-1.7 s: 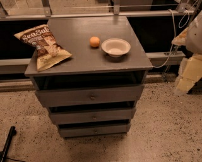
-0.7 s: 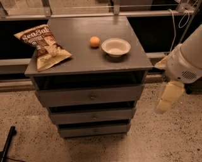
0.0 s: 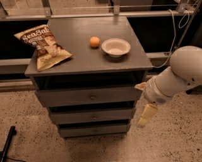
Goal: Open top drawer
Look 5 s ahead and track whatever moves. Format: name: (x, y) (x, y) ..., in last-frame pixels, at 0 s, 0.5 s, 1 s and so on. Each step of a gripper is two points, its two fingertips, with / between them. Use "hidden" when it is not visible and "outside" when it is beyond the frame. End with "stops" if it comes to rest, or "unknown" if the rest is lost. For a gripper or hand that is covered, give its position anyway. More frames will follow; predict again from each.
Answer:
gray wooden drawer: (90, 90) (90, 90) (90, 90) (90, 90) (90, 90) (90, 90) (90, 90) (90, 90) (90, 92) (90, 93) (90, 95)
robot gripper: (135, 87)/(140, 126) (132, 89)/(137, 127) (132, 85)/(137, 121) (132, 79)/(135, 114) (128, 77)/(131, 109) (123, 77)/(126, 107) (119, 80)/(122, 109) (117, 83)/(117, 107) (114, 87)/(114, 99) (113, 89)/(114, 98) (113, 91)/(114, 98)

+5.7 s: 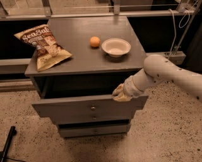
gray wooden drawer: (90, 96) (90, 97) (90, 98) (90, 99) (91, 101) stops
robot gripper: (112, 94)/(113, 98) (113, 96)/(113, 100) (113, 97)/(114, 102) (113, 100)/(114, 103) (113, 103)/(114, 105) (113, 104)/(114, 106) (113, 94)/(116, 114) (116, 93)/(118, 107) (119, 93)/(120, 101) (120, 93)/(120, 95) (119, 91)/(119, 93)

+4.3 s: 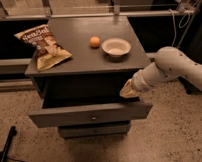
gray wooden drawer: (91, 102) (91, 102) (91, 102) (91, 102) (91, 104) (91, 106) (91, 109) (91, 110) (91, 111) stops
robot gripper: (120, 93)/(121, 95) (119, 91)/(120, 93) (116, 93)/(117, 95) (111, 97)/(112, 99) (108, 103)/(109, 105) (107, 107)/(108, 109) (108, 111)/(109, 113) (108, 113)/(110, 115) (110, 115)/(111, 117) (115, 113)/(116, 116) (127, 105)/(128, 107)

